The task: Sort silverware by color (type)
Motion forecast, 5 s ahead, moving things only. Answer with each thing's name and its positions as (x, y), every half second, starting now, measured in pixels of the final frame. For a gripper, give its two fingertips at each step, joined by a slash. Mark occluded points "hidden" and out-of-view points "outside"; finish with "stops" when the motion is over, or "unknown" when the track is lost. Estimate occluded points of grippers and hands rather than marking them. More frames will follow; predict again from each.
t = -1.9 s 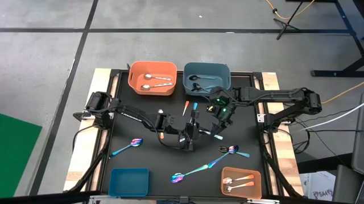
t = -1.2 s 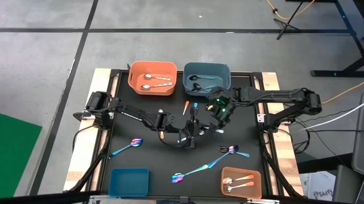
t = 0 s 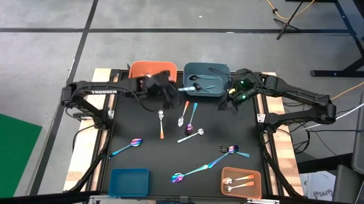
silver spoon: (180, 90) (159, 76) (158, 77) (157, 78) (156, 79) (156, 80) (156, 80) (156, 81) (156, 81) hidden hidden
robot's left gripper: (180, 90)/(180, 90) (162, 76)/(162, 77) (158, 77)/(158, 77) (157, 81)/(157, 81) (157, 81)/(157, 81) (156, 79)/(157, 82) (156, 79)/(157, 82) (157, 76)/(158, 79) (161, 81)/(162, 84) (168, 99)/(169, 102) (169, 112)/(169, 116)
robot's right gripper: (218, 110)/(219, 107) (217, 109)/(218, 106) (217, 108)/(218, 105) (217, 108)/(218, 105) (217, 108)/(218, 105) (217, 108)/(218, 105) (217, 108)/(218, 105) (217, 108)/(218, 105) (211, 117)/(211, 113) (202, 132)/(201, 127) (197, 135)/(196, 130)

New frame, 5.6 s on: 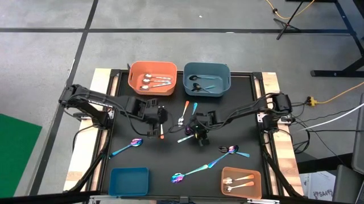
silver spoon with scalloped bowl: (192, 135) (192, 135) (192, 135) (192, 135) (191, 135) (191, 136) (189, 135) (184, 126) (184, 119) (185, 113) (185, 109)
robot's left gripper: (161, 120)/(161, 123) (158, 124)/(158, 128) (156, 128)/(156, 132) (153, 130)/(153, 134) (151, 131)/(151, 135) (150, 132)/(149, 136) (147, 127)/(147, 131) (150, 119)/(151, 123) (162, 114)/(163, 119) (169, 106)/(170, 110) (179, 104)/(181, 109)
robot's right gripper: (194, 137)/(193, 133) (193, 137)/(193, 133) (193, 138)/(192, 134) (193, 137)/(192, 134) (193, 136)/(193, 136) (193, 138)/(193, 138) (192, 137)/(192, 137) (181, 128)/(181, 128) (180, 119)/(180, 119) (180, 109)/(180, 109) (181, 103)/(181, 103)

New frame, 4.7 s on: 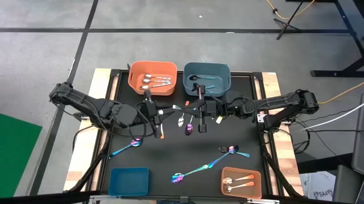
silver spoon with scalloped bowl: (185, 111) (185, 108) (186, 105) (186, 105) (185, 101) (184, 97) (183, 95) (182, 94) (181, 93) (178, 89) (174, 85)
robot's left gripper: (173, 106)/(175, 111) (180, 103)/(182, 108) (181, 101)/(182, 105) (181, 100)/(183, 105) (181, 103)/(183, 107) (180, 95)/(182, 99) (179, 87)/(182, 91) stops
robot's right gripper: (180, 108)/(180, 108) (181, 102)/(181, 102) (181, 102)/(181, 102) (181, 102)/(181, 102) (181, 98)/(181, 98) (182, 92)/(182, 92) (182, 94)/(182, 93) (182, 94)/(182, 94) (182, 94)/(182, 94) (180, 100)/(182, 95) (193, 99)/(195, 93)

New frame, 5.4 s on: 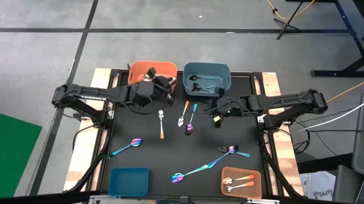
silver spoon with scalloped bowl: (171, 82) (163, 84) (158, 83) (155, 82) stops
robot's left gripper: (177, 78)/(178, 79) (168, 65)/(169, 66) (160, 68)/(160, 69) (160, 75)/(160, 76) (159, 77)/(159, 78) (160, 78)/(161, 79) stops

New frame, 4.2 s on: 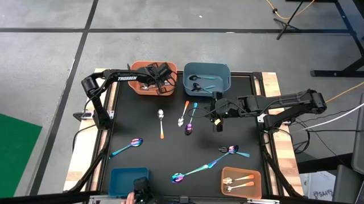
robot's left gripper: (160, 77)/(161, 80) (160, 77)/(161, 80) (161, 75)/(162, 79) (163, 71)/(165, 74) (173, 83)/(175, 87) (187, 105)/(189, 108) (193, 114)/(195, 117) (193, 116)/(195, 119) (193, 117)/(195, 120) stops

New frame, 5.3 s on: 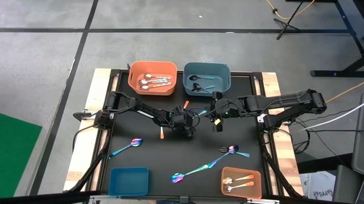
iridescent spoon: (192, 119) (189, 118) (187, 117) (185, 117) (167, 140) (150, 164) (142, 172) (136, 176) (135, 177) stops
robot's left gripper: (191, 119)/(192, 120) (192, 119)/(192, 120) (192, 118)/(192, 118) (183, 119)/(183, 119) (161, 139)/(162, 139) (145, 168)/(145, 169) (140, 176)/(140, 176) (134, 178)/(134, 179) (132, 179)/(132, 180) stops

